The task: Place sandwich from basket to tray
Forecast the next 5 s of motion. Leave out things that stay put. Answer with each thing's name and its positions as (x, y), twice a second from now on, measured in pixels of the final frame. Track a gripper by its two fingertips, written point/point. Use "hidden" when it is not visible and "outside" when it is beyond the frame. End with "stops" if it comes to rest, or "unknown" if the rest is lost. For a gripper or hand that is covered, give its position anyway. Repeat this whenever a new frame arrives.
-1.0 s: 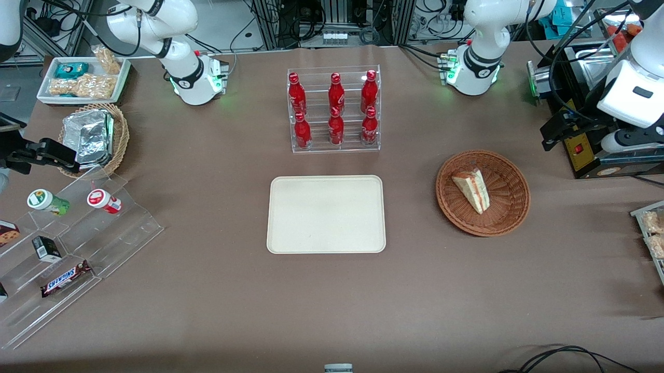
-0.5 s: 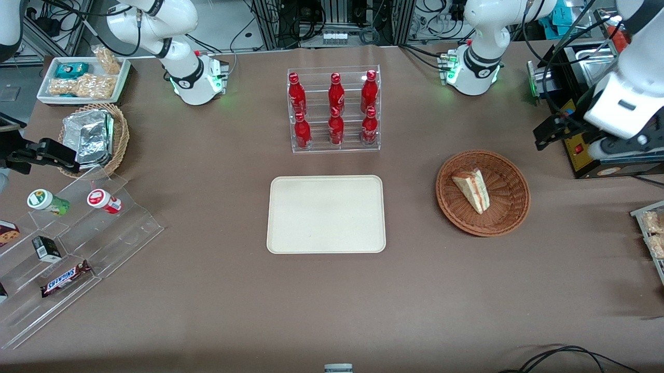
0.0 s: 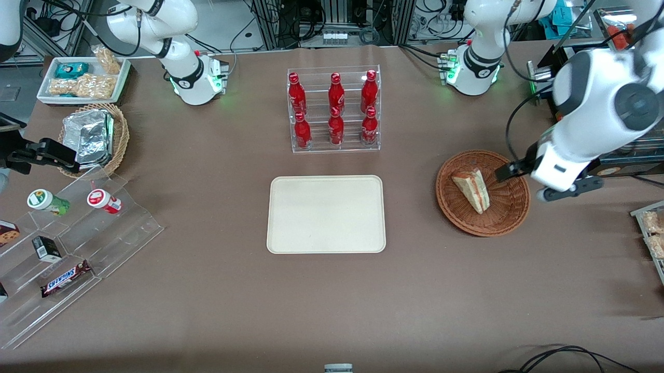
triangular sandwich: (472, 191) (472, 191) (472, 191) (472, 191) (478, 192) (441, 197) (390, 203) (341, 209) (336, 207) (331, 205) (327, 203)
gripper: (499, 179)/(531, 170) (471, 194)/(492, 177) (466, 193)/(486, 175) (464, 195)/(481, 179) (474, 190)/(478, 186) (471, 180)/(474, 177) (382, 178)/(387, 177) (340, 196)/(345, 195) (322, 199)/(334, 198) (318, 208)/(347, 203) (396, 213)/(429, 201)

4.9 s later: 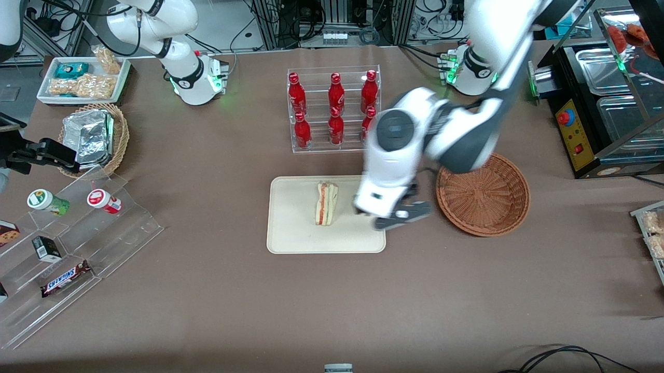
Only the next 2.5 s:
gripper: (368, 213)/(400, 202) (475, 201)/(511, 188) (554, 148)/(595, 135) (562, 124)/(606, 115) (562, 124)/(607, 116) (555, 130)/(598, 123)

